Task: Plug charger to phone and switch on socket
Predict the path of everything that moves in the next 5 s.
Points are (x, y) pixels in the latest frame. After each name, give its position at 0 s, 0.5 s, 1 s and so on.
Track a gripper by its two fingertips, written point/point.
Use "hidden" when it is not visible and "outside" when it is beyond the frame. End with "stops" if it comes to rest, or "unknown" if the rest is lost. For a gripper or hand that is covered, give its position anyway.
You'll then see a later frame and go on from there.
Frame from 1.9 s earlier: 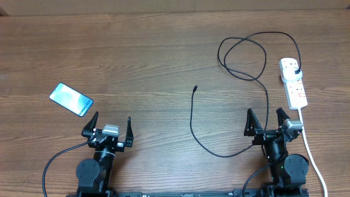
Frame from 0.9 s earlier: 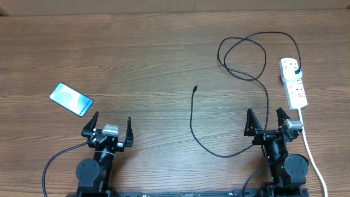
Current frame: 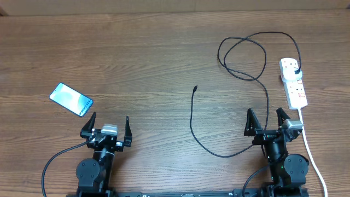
robot's left gripper: (96, 114)/(126, 117) (96, 113)/(126, 117) (97, 113)/(127, 117) (94, 111)/(125, 115) (90, 95)/(123, 99) (103, 68)/(134, 75) (120, 83)/(145, 87) (123, 94)/(147, 93) (89, 100)/(109, 85) (69, 100)/(90, 82) (60, 109)/(80, 90)

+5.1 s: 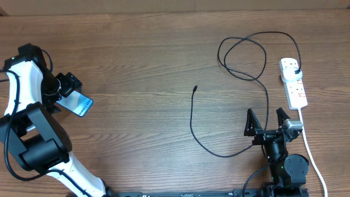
robot's left gripper: (61, 110)/(80, 91) (64, 111)/(82, 92) (68, 114)/(86, 97) (63, 114)/(81, 96) (62, 112)/(79, 96) (61, 112)/(79, 95) (61, 112)/(77, 95) (64, 115)/(78, 99) (62, 114)/(78, 97) (61, 114)/(78, 96) (61, 113)/(78, 95)

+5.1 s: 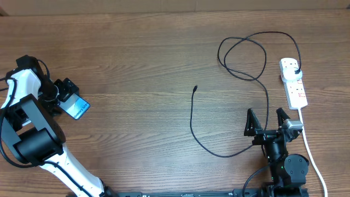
blue-screen smartphone: (69, 101) (69, 101) (68, 102) (66, 104) (67, 102) (70, 91) (74, 81) (99, 72) (116, 66) (123, 67) (130, 68)
robot's left gripper: (61, 113)/(78, 95) (62, 113)/(78, 94) (62, 115)/(78, 97) (62, 115)/(76, 100) (62, 115)/(76, 100) (64, 111)/(77, 97) (69, 90)/(83, 77) (92, 74)/(107, 63) (121, 70)/(135, 59) (123, 71)/(138, 59) (128, 78)/(141, 63)

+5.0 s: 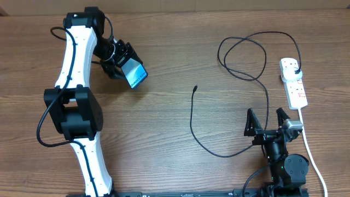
blue-screen smartphone: (130, 68) (131, 72) (133, 73) (141, 71) (143, 71) (143, 71) (143, 71) (142, 71) (142, 70) (131, 74) (126, 74)
robot's left gripper: (128, 77)/(141, 63) (129, 83)/(141, 67) (133, 84)/(144, 67) (140, 81)/(150, 62) (142, 79)/(151, 61) (142, 79)/(151, 61) (142, 79)/(151, 61) (140, 81)/(149, 63) (141, 80)/(150, 61) (129, 84)/(141, 69) (121, 84)/(134, 70)

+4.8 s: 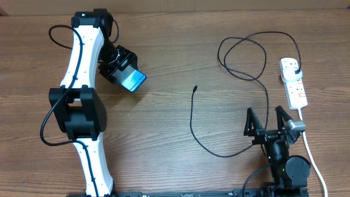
blue-screen smartphone: (126, 74) (125, 74) (129, 74) (139, 69) (143, 69) (146, 70) (147, 71) (149, 72) (154, 73) (159, 73) (170, 64)
robot's left gripper: (122, 84)/(135, 70) (121, 84)/(134, 70) (124, 81)/(137, 68) (135, 77)/(147, 62) (140, 78)/(149, 61) (143, 79)/(153, 62) (145, 79)/(155, 63) (148, 80)/(158, 64) (151, 80)/(161, 65) (156, 74)/(159, 70) (148, 80)/(164, 61)
robot's right gripper: (250, 109)/(276, 107) (247, 103)/(273, 98) (233, 85)/(255, 81) (217, 79)/(230, 78) (198, 67)/(206, 68) (189, 65)/(198, 67) (171, 68)/(181, 75) (164, 70)/(173, 77) (159, 76)/(164, 80) (162, 78)/(162, 78) (176, 70)/(176, 70)

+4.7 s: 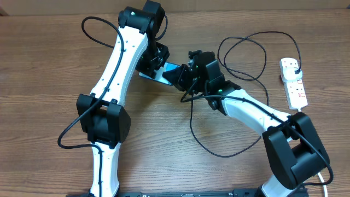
blue-screen smartphone: (162, 72) (175, 58) (185, 46) (183, 39) (182, 32) (179, 32) (179, 32) (177, 32) (175, 32) (166, 38) (148, 47)
robot's left gripper: (153, 78)/(161, 66) (149, 74)/(169, 55) (162, 57)/(179, 37) (167, 40)/(175, 23) (170, 31)/(174, 19) (170, 28)/(171, 22) (170, 26)/(171, 24) (170, 26)/(170, 25) (169, 25)/(169, 24) (160, 32)/(161, 32) (142, 43)/(142, 43)
robot's right gripper: (166, 75)/(166, 75) (183, 65)/(183, 65) (189, 50)/(189, 50) (189, 35)/(189, 35) (181, 37)/(181, 37) (180, 37)/(180, 37) (181, 37)/(181, 37) (181, 35)/(180, 38) (180, 34)/(178, 43) (178, 43)/(179, 56) (173, 73)/(186, 83)

